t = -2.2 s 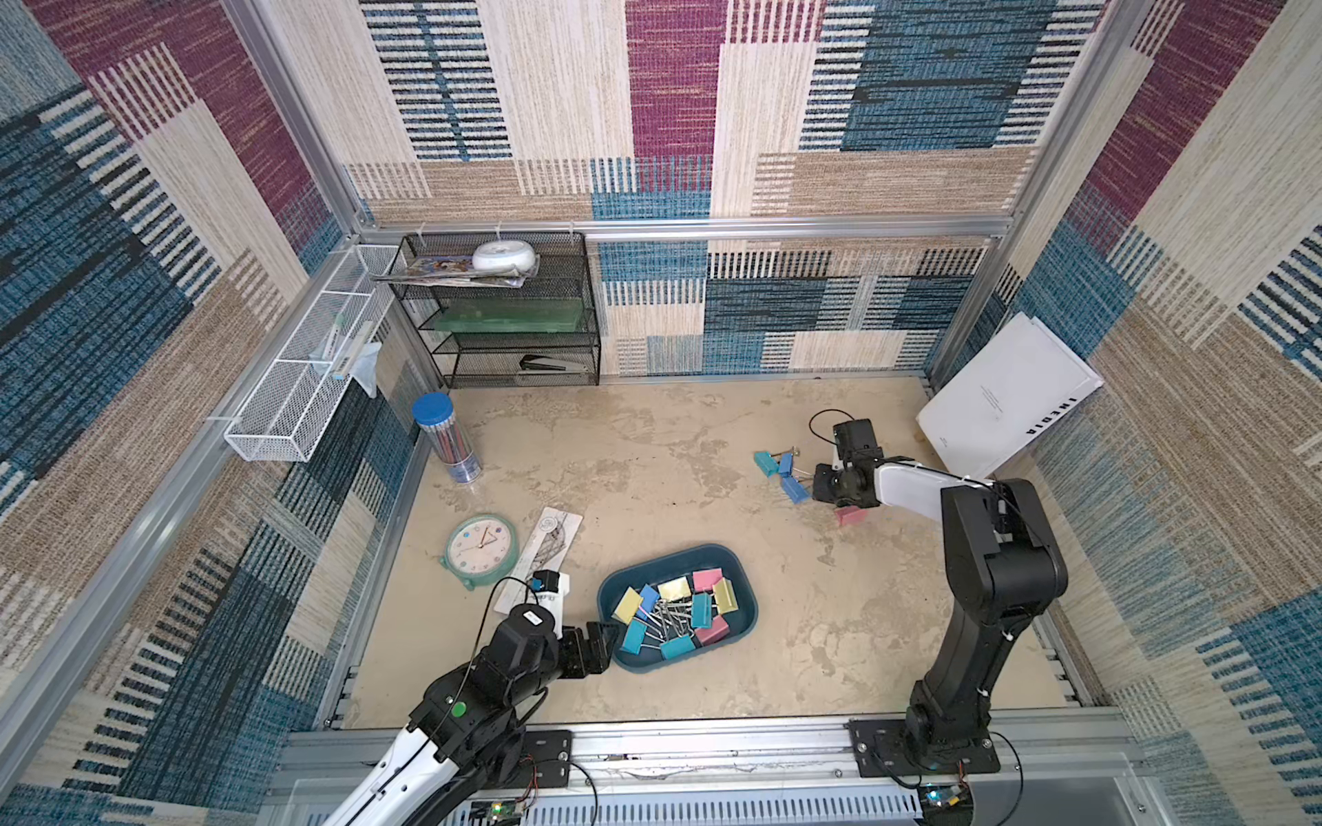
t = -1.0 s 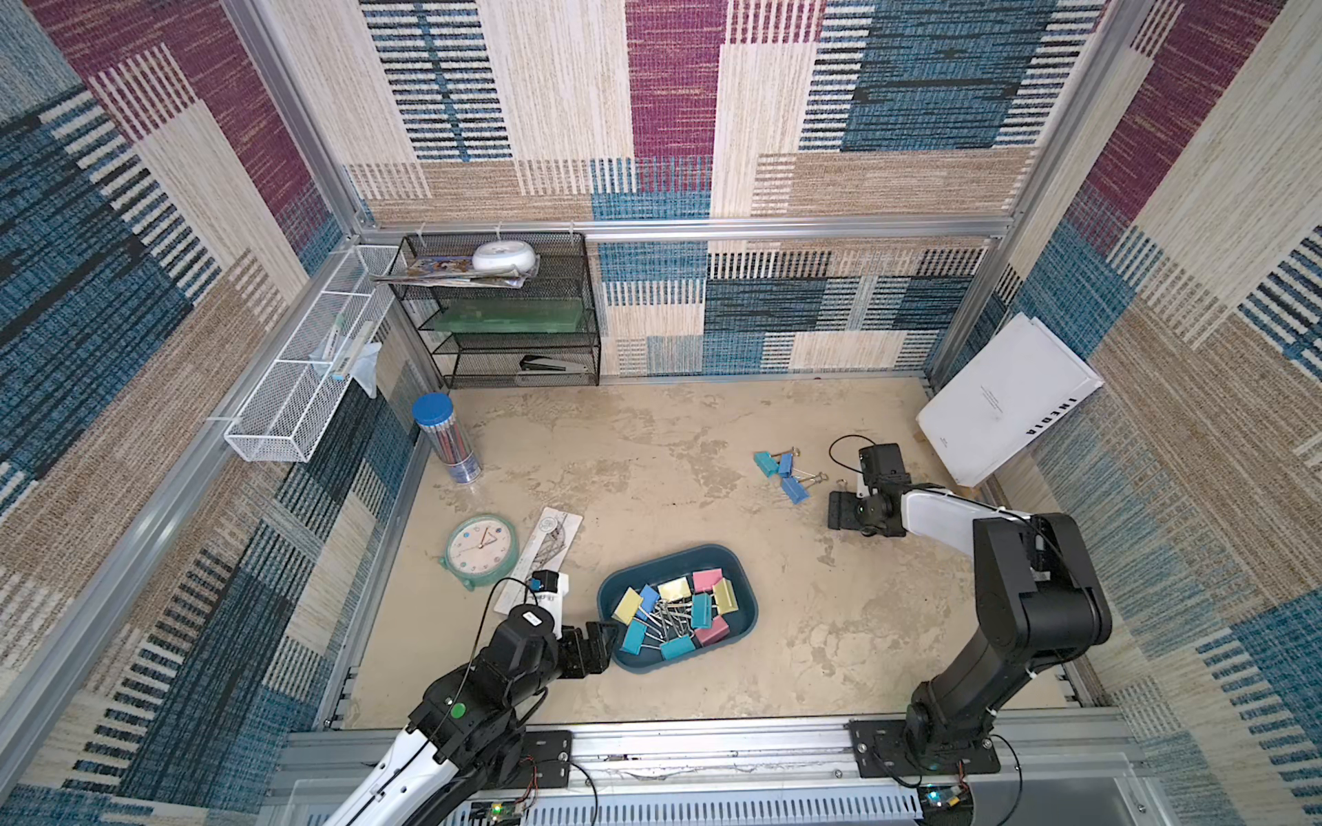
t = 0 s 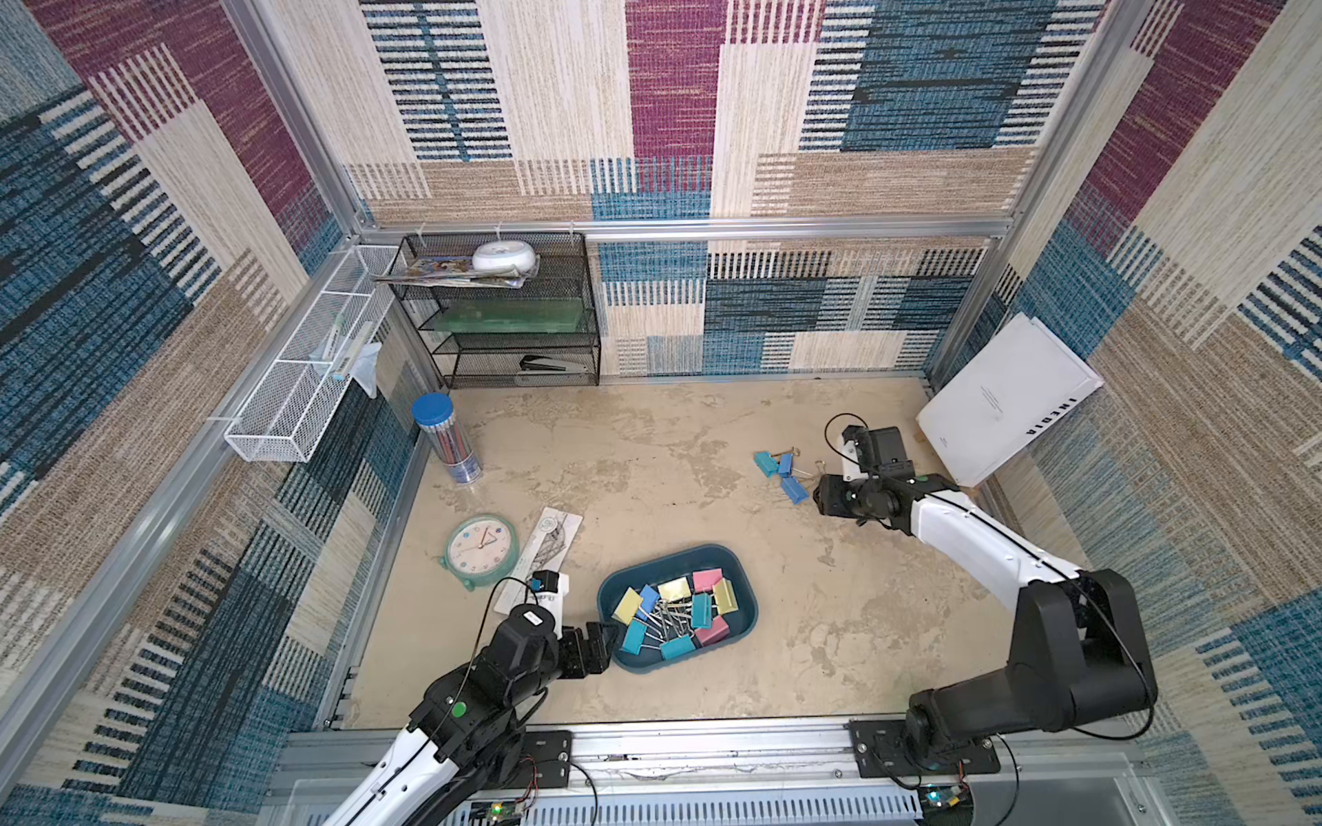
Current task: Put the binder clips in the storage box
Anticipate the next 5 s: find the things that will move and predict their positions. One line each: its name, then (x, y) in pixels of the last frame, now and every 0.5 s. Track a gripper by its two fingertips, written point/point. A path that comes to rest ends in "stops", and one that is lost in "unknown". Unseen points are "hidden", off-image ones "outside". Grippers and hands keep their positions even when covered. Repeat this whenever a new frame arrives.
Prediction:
pink binder clip: hidden (711, 549) hidden hidden hidden (669, 626) stops
blue binder clip: (797, 487) (797, 487) (797, 487) (797, 487) (797, 487) (797, 493) (795, 505) (793, 518) stops
robot's right gripper: (816, 496)/(842, 498) (687, 569)/(709, 560) (659, 626)/(686, 613) (679, 557)/(723, 542) (835, 486)/(838, 487) (811, 459)/(812, 459) (794, 473)/(795, 473) (788, 500)/(789, 500) (792, 510)/(818, 516) (776, 527)/(803, 542) (775, 505)/(803, 519)

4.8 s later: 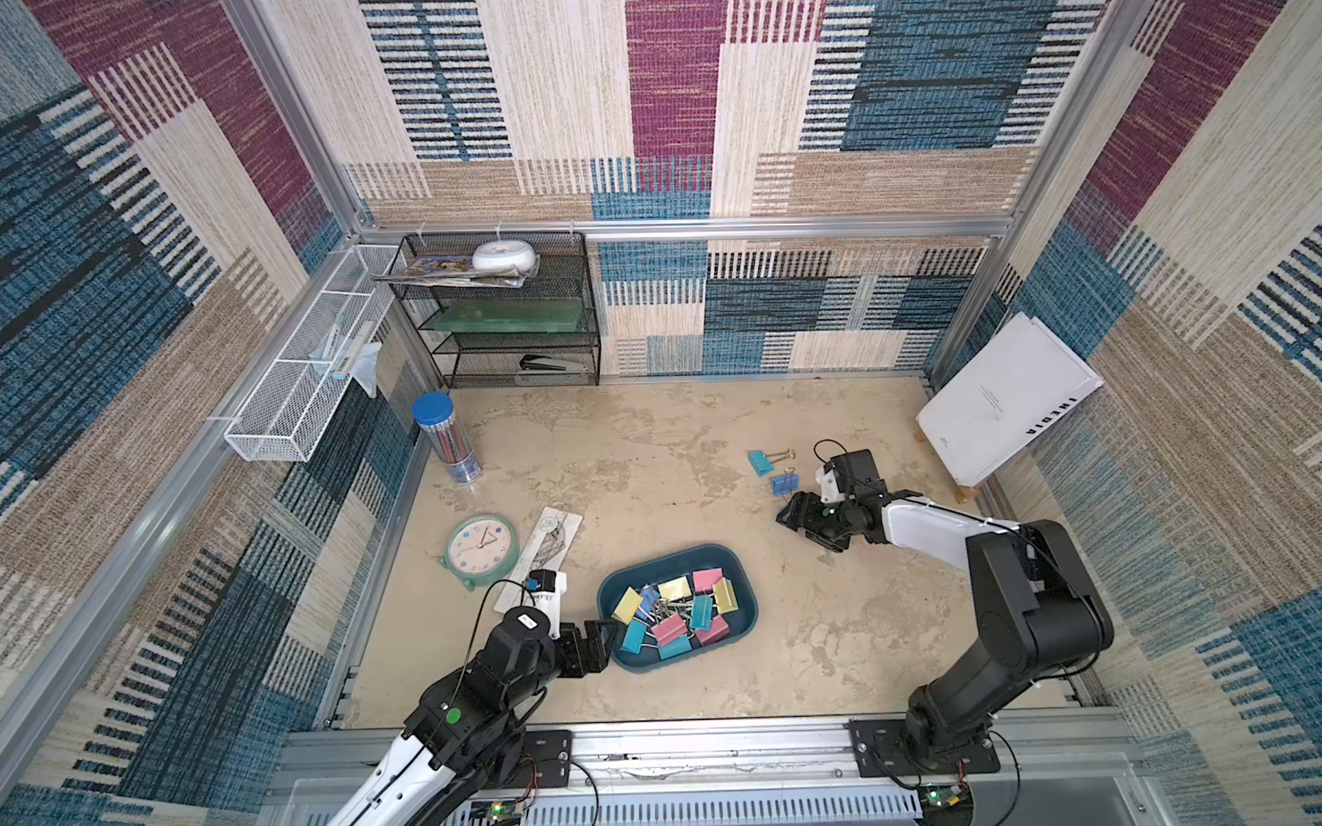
blue binder clip: (789, 518) (783, 504) (778, 501) (777, 500) hidden hidden hidden (678, 613) stops
robot's right gripper: (778, 518)/(806, 533) (772, 495)/(800, 507) (760, 492)/(792, 502) (764, 499)/(795, 506) (771, 496)/(797, 502) (766, 526)/(794, 526) (671, 595)/(699, 584) (677, 564)/(726, 550) (760, 472)/(806, 463) (753, 474)/(794, 460) (751, 469)/(791, 455)

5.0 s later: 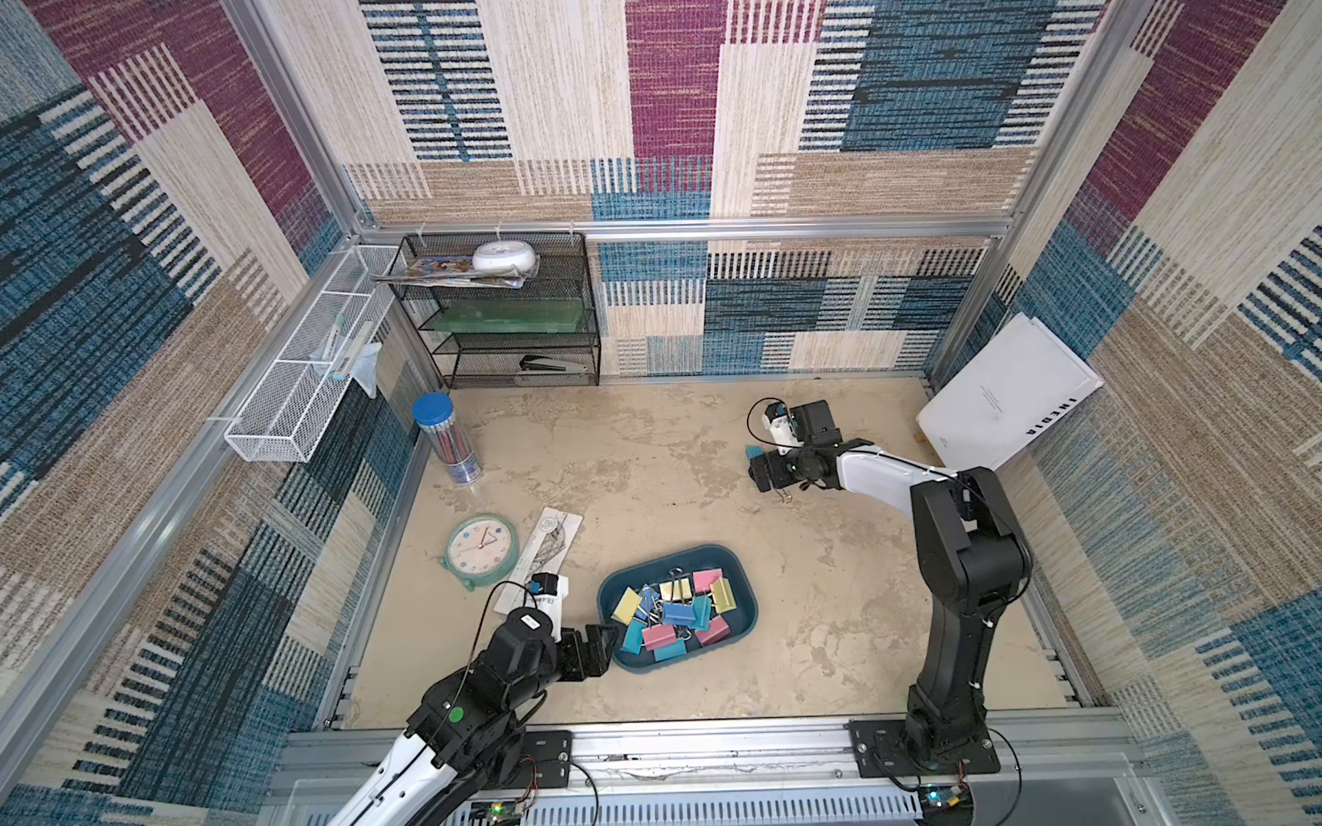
blue binder clip: hidden (768, 475) (773, 495) (780, 526) (782, 549) (785, 586) (779, 605) (766, 624) (760, 632) stops
robot's right gripper: (751, 472)/(791, 458) (765, 437)/(766, 437) (769, 462)/(770, 461) (780, 497)/(782, 497) (786, 527)/(788, 527) (787, 569)/(789, 568) (780, 588)/(781, 587) (768, 615)/(769, 614) (761, 612)/(791, 604) (759, 631)/(785, 623) (750, 637)/(769, 626)

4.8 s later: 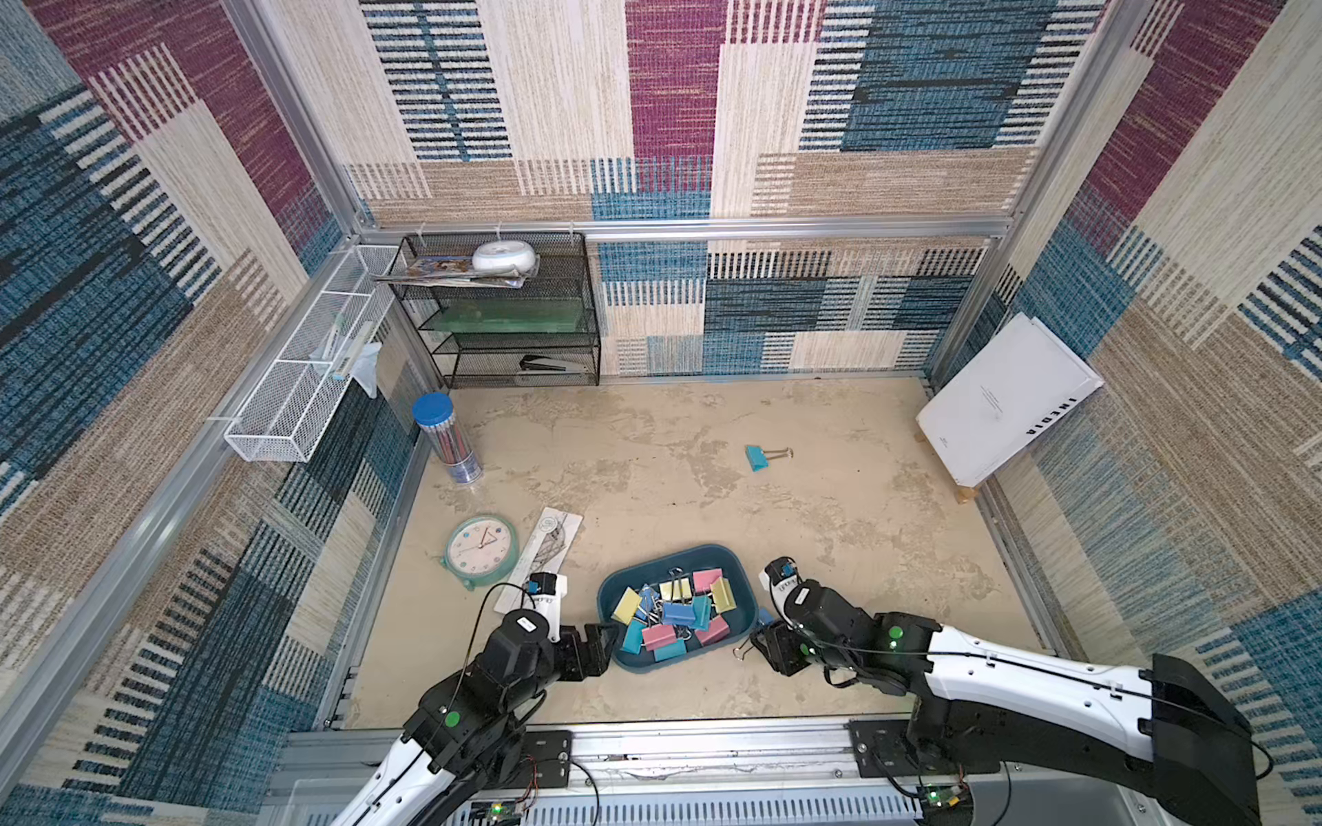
dark teal storage box: (678, 605) (671, 603) (652, 601) (649, 601) stops
pink binder clip: (659, 634) (653, 632) (633, 628) (630, 628) stops
blue binder clip: (678, 613) (671, 612) (650, 610) stops
blue binder clip: (760, 630) (751, 638) hidden (729, 634) (726, 634) hidden hidden hidden (729, 698) (732, 691) (736, 682)
robot's right gripper: (753, 638)/(774, 627) (752, 634)/(756, 631) (726, 638)/(728, 636) (719, 645)/(720, 643) (714, 657)/(719, 647) (662, 687)/(683, 662) (649, 720)/(664, 694) (709, 712)/(733, 678) (737, 726)/(755, 705) (704, 709)/(725, 690) (709, 680)/(730, 659)

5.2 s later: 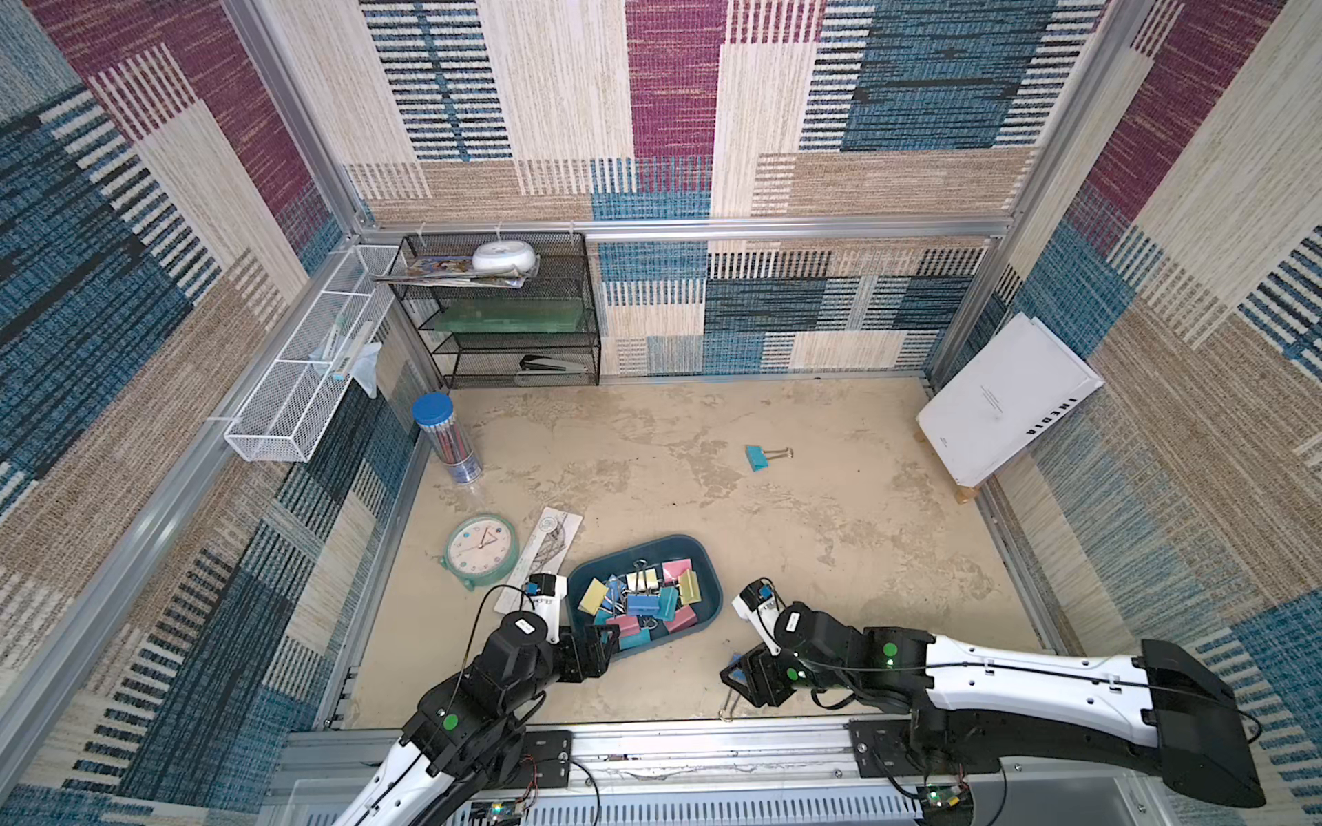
blue binder clip: (737, 679) (736, 676) (729, 674) (727, 675) (732, 667) (720, 639) hidden (659, 580) stops
robot's right gripper: (722, 677)/(746, 659) (734, 694)/(765, 686) (704, 675)/(740, 665) (701, 679)/(737, 664) (710, 675)/(736, 664) (712, 640)/(739, 627) (660, 582)/(685, 567) (658, 573)/(694, 549) (792, 466)/(800, 467) (777, 421)/(778, 421) (780, 460)/(781, 460)

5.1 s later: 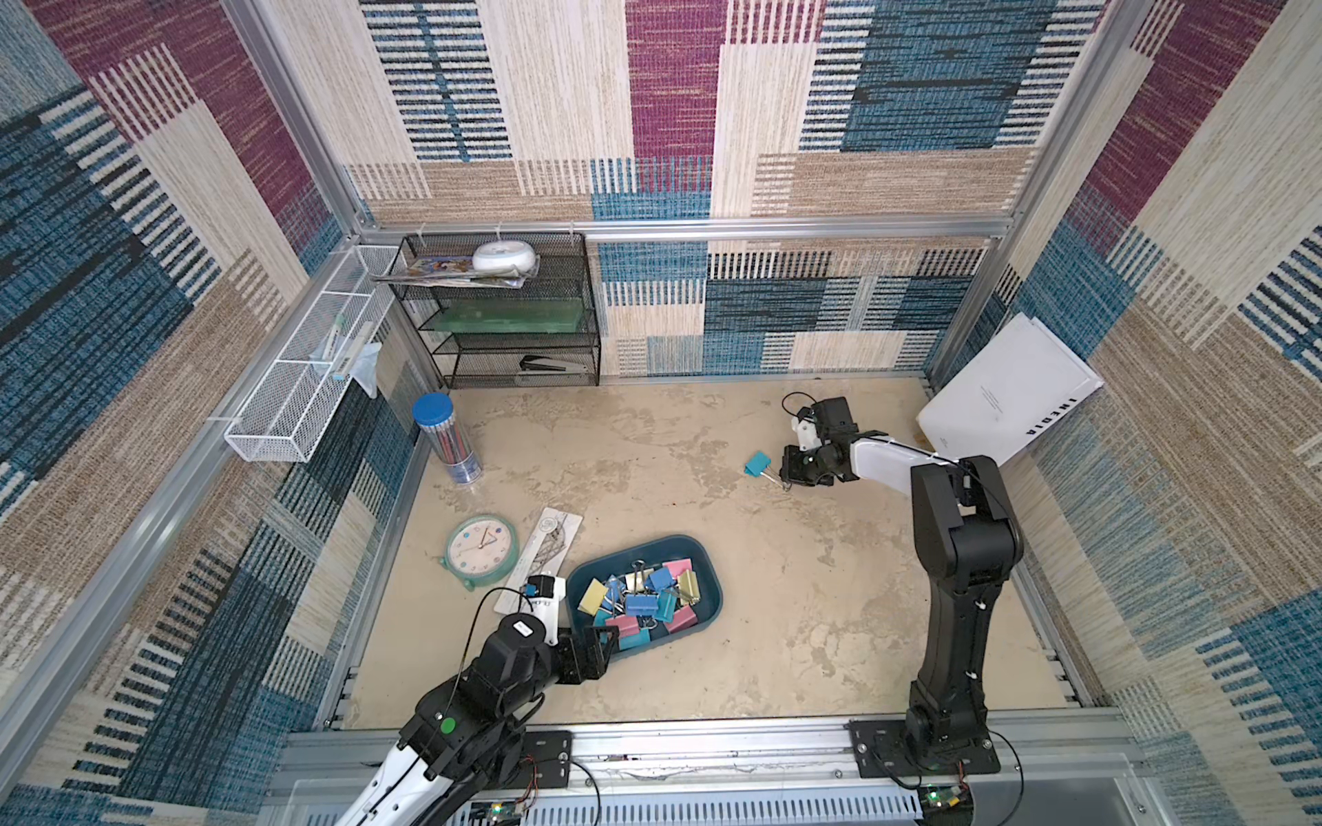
dark teal storage box: (642, 597) (642, 597) (642, 597) (642, 597) (642, 597) (642, 597) (642, 597) (642, 596) (642, 595) (646, 591) (666, 575)
pink binder clip: (622, 624) (622, 624) (622, 624) (622, 624) (622, 624) (622, 624) (622, 624) (621, 623) (618, 622) (621, 616) (636, 591)
blue binder clip: (642, 605) (642, 605) (642, 605) (642, 605) (642, 605) (642, 605) (642, 605) (642, 605) (640, 603) (644, 599) (660, 580)
blue binder clip: (659, 580) (659, 580) (659, 580) (659, 580) (659, 580) (659, 580) hidden hidden (657, 578) (662, 574) (686, 566)
teal binder clip: (760, 467) (756, 473) (758, 473) (760, 471) (764, 469) (701, 517) (638, 576) hidden (616, 584) (621, 580) (646, 558)
robot's left gripper: (575, 631)/(617, 630) (575, 631)/(617, 630) (575, 631)/(617, 630) (575, 631)/(617, 630) (575, 631)/(617, 630) (575, 631)/(617, 630) (566, 624)/(608, 623) (564, 623)/(605, 621) (557, 620)/(600, 613) (557, 598)/(601, 589) (559, 579)/(605, 573)
robot's right gripper: (781, 472)/(782, 473) (755, 464)/(787, 466) (743, 471)/(778, 461) (736, 475)/(765, 465) (747, 468)/(769, 462) (671, 531)/(689, 514) (604, 591)/(618, 568) (608, 590)/(629, 555) (647, 555)/(663, 532) (681, 548)/(682, 547) (727, 553)/(731, 551)

